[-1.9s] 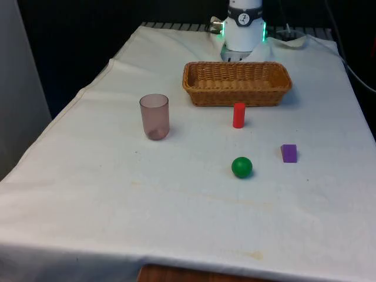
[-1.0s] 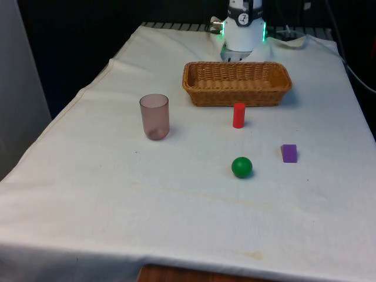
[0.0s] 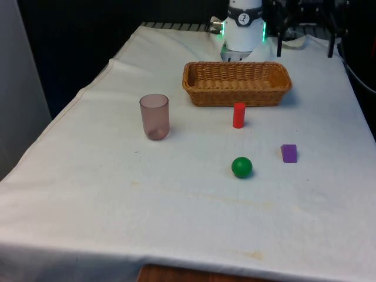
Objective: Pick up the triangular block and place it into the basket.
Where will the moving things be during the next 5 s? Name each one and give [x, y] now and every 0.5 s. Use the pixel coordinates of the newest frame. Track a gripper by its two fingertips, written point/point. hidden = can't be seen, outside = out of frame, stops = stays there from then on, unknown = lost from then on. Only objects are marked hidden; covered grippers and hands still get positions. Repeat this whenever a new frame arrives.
purple triangular block: [289, 153] [289, 153] [289, 153] [289, 153] [289, 153] [289, 153] [291, 153] [293, 142] [296, 127] [299, 104] [289, 85]
black two-finger gripper: [278, 56]/[330, 57] [275, 77]/[324, 79] [272, 98]/[318, 100] [272, 120]/[317, 121] [272, 137]/[316, 140] [274, 147]/[309, 149] [283, 150]/[300, 152] [285, 139]/[302, 139] [287, 125]/[305, 125] [289, 101]/[307, 102] [280, 82]/[298, 82]

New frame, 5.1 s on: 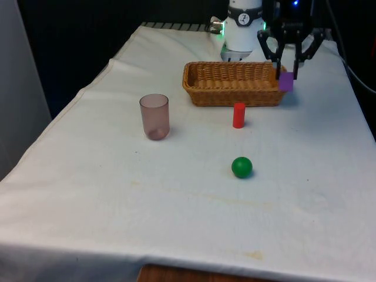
purple triangular block: [286, 81] [268, 74] [254, 68] [249, 68] [244, 70] [237, 74] [231, 83] stops
black two-finger gripper: [277, 79]/[295, 79] [260, 72]/[276, 72] [246, 65]/[261, 66] [241, 66]/[256, 67] [236, 68]/[251, 69] [231, 73]/[244, 73] [225, 81]/[237, 82] [218, 80]/[242, 81] [214, 76]/[248, 76] [217, 65]/[251, 65] [216, 57]/[254, 56]

